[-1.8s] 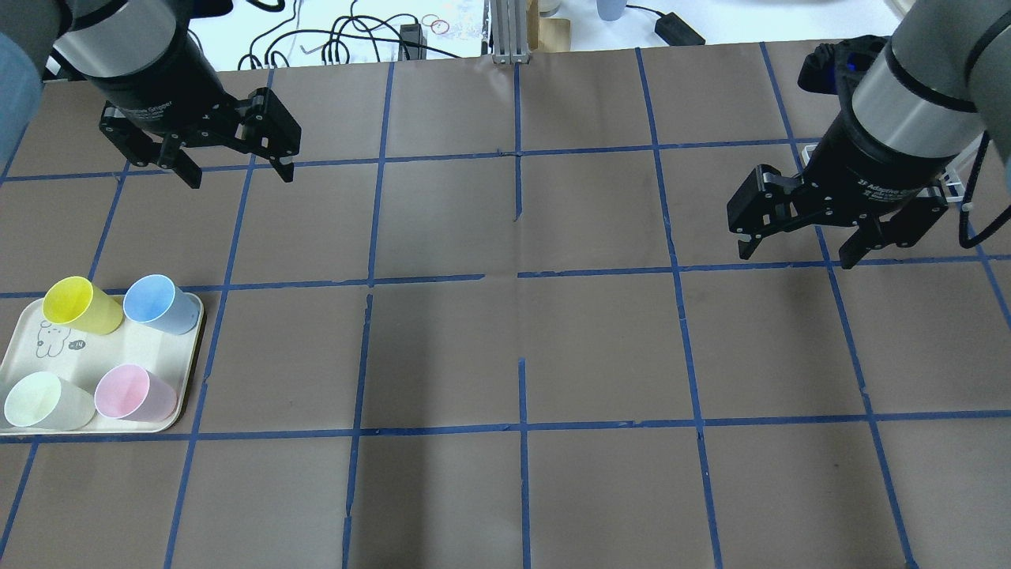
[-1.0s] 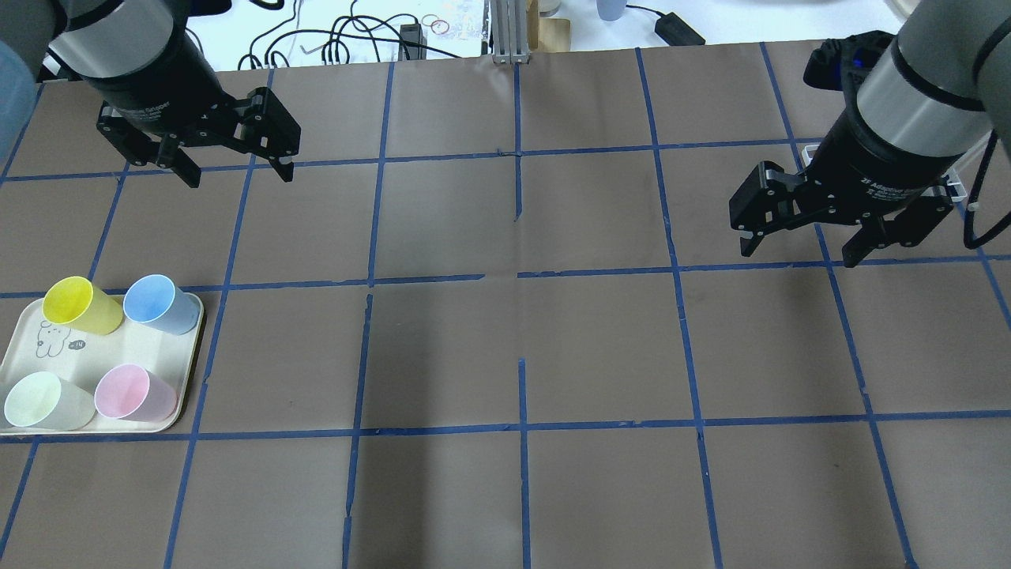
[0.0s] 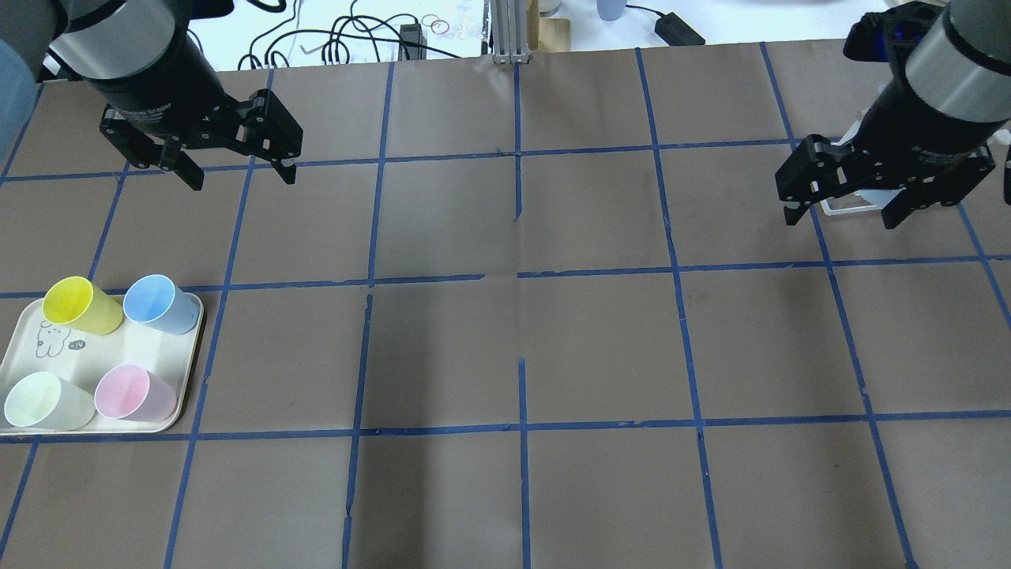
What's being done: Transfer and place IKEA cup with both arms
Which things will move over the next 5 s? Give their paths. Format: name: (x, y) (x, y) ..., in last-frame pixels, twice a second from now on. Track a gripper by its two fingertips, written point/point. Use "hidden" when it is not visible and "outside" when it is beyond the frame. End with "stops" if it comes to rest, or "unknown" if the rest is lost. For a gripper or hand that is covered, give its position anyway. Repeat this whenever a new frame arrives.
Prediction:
robot's right gripper: (792, 217)/(882, 220) (851, 183)/(934, 178) (867, 164)/(942, 155) (888, 153)/(958, 141) (880, 149)/(945, 134) (877, 157)/(940, 141) (890, 161)/(953, 147) (883, 165)/(945, 152) (877, 169)/(937, 156) (880, 170)/(927, 160) (885, 168)/(928, 159)

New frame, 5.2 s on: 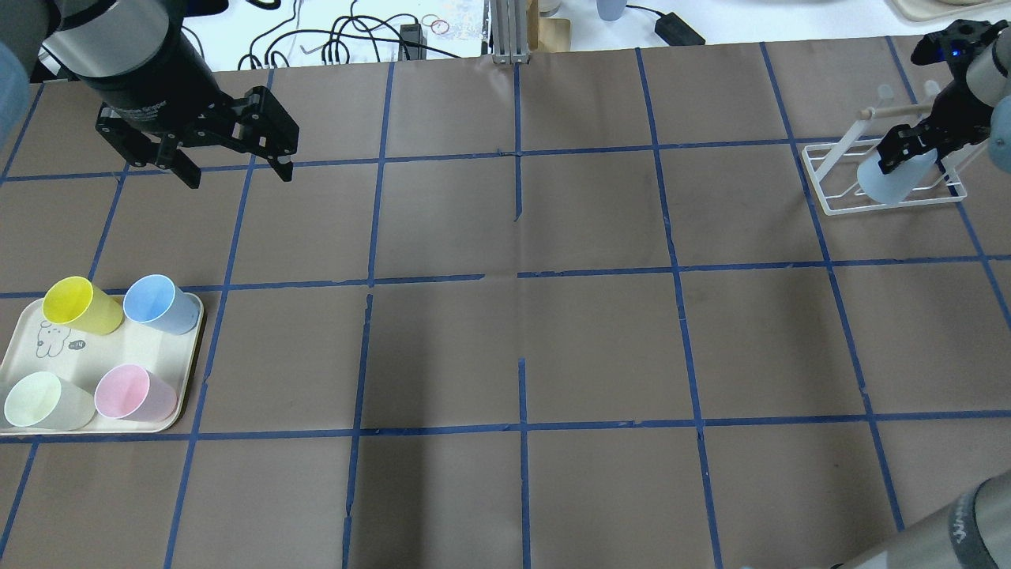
light blue cup: (896, 172) (914, 161) (939, 142) (850, 149) (707, 174) (574, 167) (491, 128) (462, 109) (458, 105) stops
robot's left gripper: (198, 178)/(284, 172) (198, 177)/(284, 170) (197, 175)/(283, 169) (206, 178)/(291, 169) (199, 194)/(278, 183) (237, 228)/(286, 192) (337, 224)/(350, 162) (400, 197)/(396, 124) (414, 178)/(403, 100) (443, 189)/(437, 112) (454, 171)/(452, 127)
robot's right gripper: (888, 165)/(932, 156) (907, 151)/(954, 141) (939, 133)/(992, 120) (837, 139)/(883, 129) (687, 160)/(733, 162) (569, 151)/(614, 171) (485, 93)/(517, 140) (472, 69)/(484, 133) (472, 70)/(482, 135) stops

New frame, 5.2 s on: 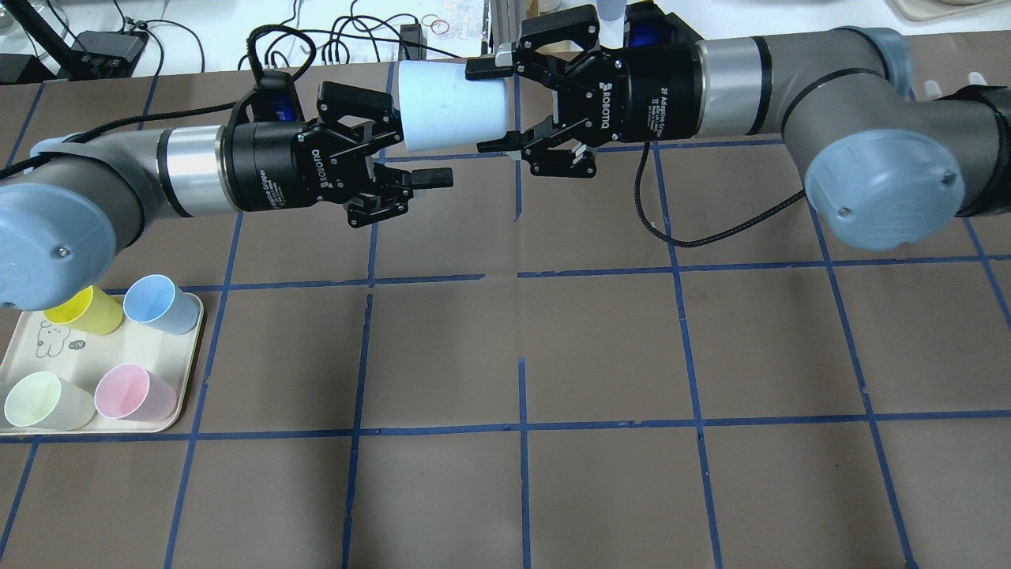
light blue cup: (452, 106) (453, 108) (454, 110) (457, 109) (455, 116) (437, 149) (337, 223) (182, 261) (51, 257) (0, 273) (2, 290)
robot's left gripper: (454, 169)/(452, 125) (456, 162)/(453, 125) (456, 145)/(456, 140) (455, 142)/(455, 137) (454, 140)/(454, 136) (437, 181)/(438, 177) (321, 257)/(323, 255) (152, 272)/(155, 270) (0, 262)/(3, 261) outside outside
robot's right gripper: (467, 76)/(478, 141) (468, 78)/(478, 142) (468, 80)/(479, 145) (473, 72)/(486, 150) (494, 51)/(505, 144) (599, 6)/(597, 102) (626, 92)/(658, 168) (698, 164)/(759, 219) (738, 218)/(823, 248) (720, 243)/(809, 257) (729, 238)/(818, 252)

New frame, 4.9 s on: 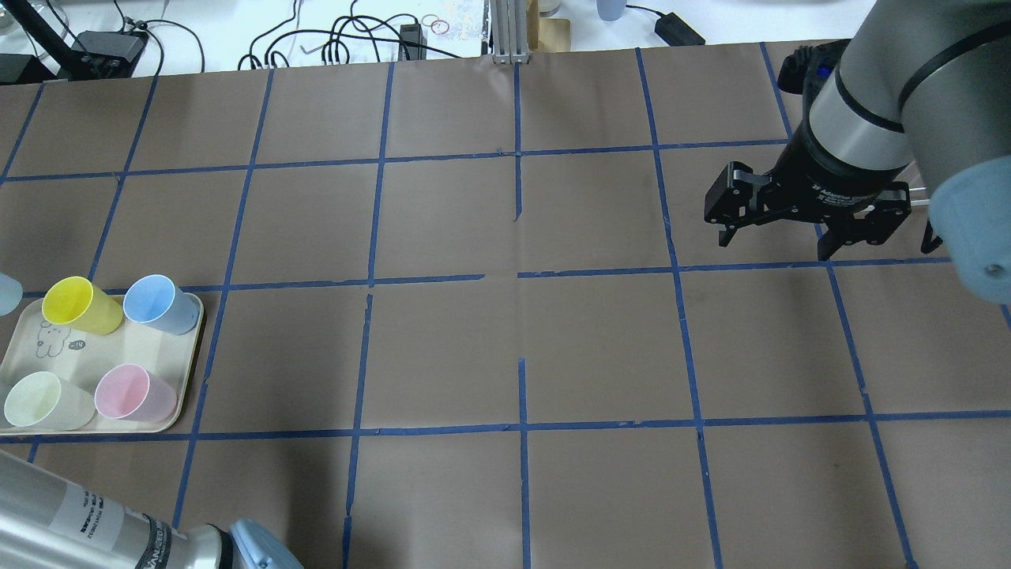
light blue cup: (0, 289) (7, 292) (13, 297) (15, 298) (17, 299) (17, 300) (18, 301) stops
robot's left gripper: outside outside outside outside outside outside outside outside outside outside (86, 144)/(152, 150)

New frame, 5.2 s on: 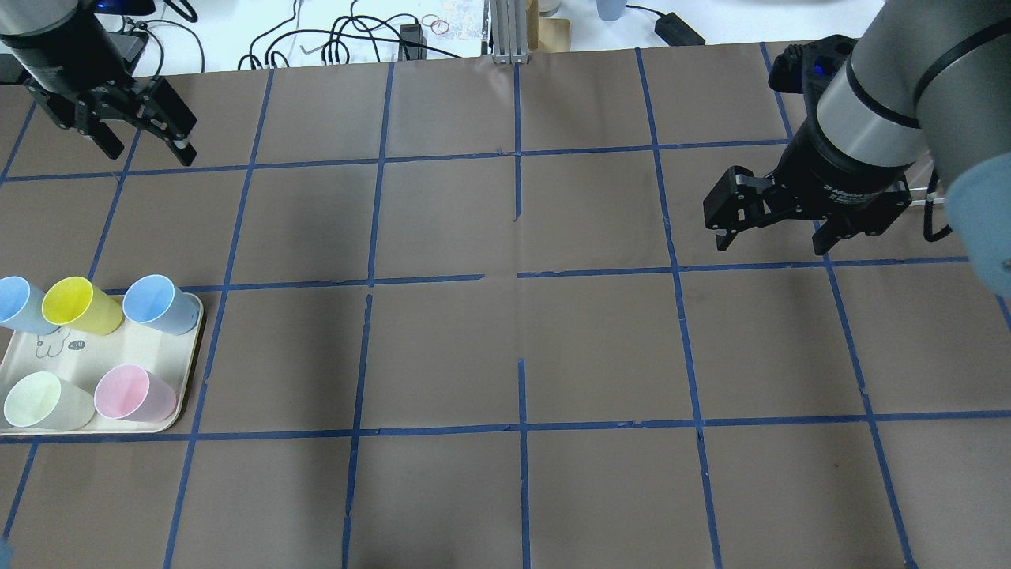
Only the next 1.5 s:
robot's left gripper: (119, 154)/(189, 160) (188, 158)/(269, 165) (211, 166)/(295, 168) (191, 168)/(277, 166)

